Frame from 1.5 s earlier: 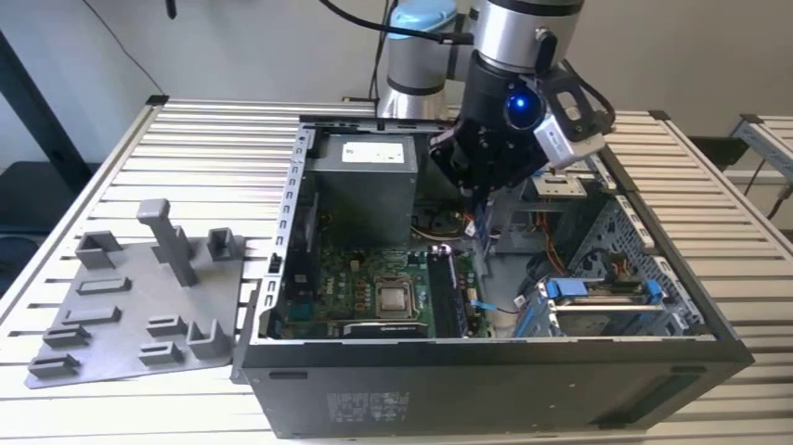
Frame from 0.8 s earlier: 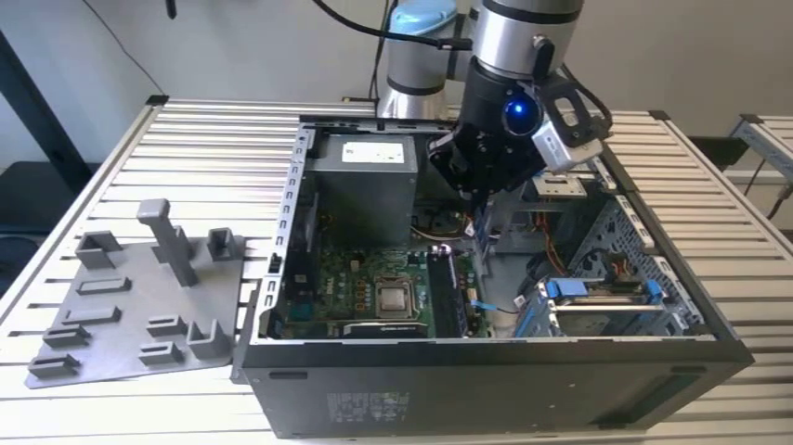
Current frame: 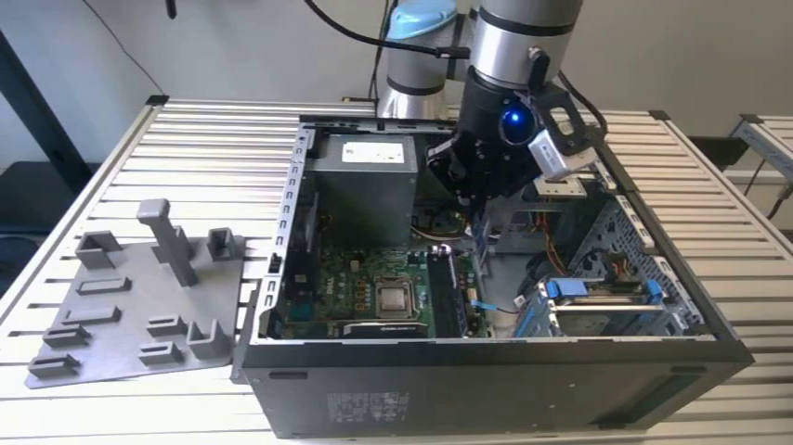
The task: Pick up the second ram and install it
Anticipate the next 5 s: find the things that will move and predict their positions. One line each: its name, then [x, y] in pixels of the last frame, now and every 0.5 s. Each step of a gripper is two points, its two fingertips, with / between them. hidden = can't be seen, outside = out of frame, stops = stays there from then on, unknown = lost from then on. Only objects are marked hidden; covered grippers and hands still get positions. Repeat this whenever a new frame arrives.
black RAM stick: [480, 248] [476, 253] [472, 257] [467, 262] [455, 267] [449, 273] [448, 280] [447, 286] [445, 293] stops
gripper: [475, 216]/[471, 216] [473, 222]/[469, 222] [470, 226]/[466, 226] [461, 231]/[457, 231] [450, 237]/[447, 237] [445, 245]/[441, 245] [443, 255]/[440, 255] [444, 265]/[440, 265] [443, 270]/[439, 271] [442, 275]/[438, 275] [442, 277]/[439, 277]

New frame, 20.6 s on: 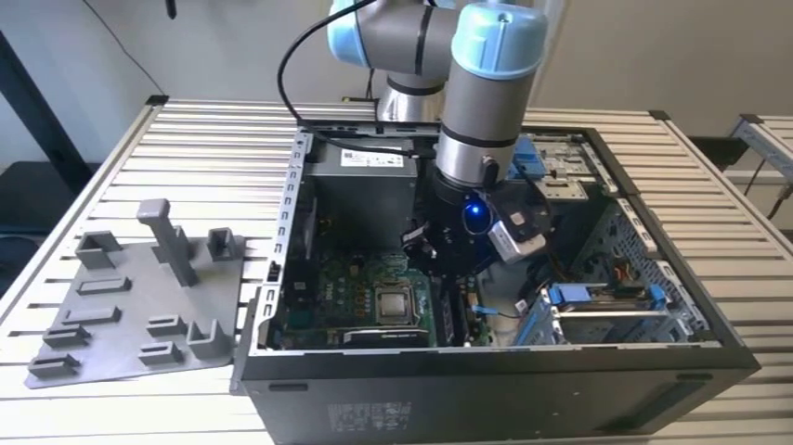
gripper: [448, 294]/[444, 294] [448, 294]/[444, 294] [449, 294]/[444, 294] [453, 294]/[439, 295] [455, 287]/[440, 287] [457, 278]/[442, 278] [458, 279]/[442, 279] [452, 279]/[449, 279] [449, 276]/[449, 276] [447, 266]/[447, 266] [445, 257]/[445, 257]

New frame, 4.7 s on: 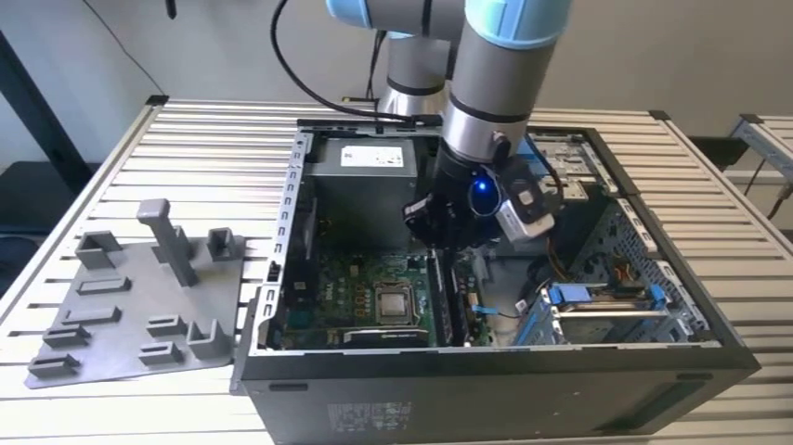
gripper: [446, 263]/[446, 263] [445, 254]/[444, 254] [446, 246]/[445, 246] [447, 245]/[446, 245] [450, 258]/[449, 258] [453, 273]/[452, 273] [454, 282]/[454, 282] stops

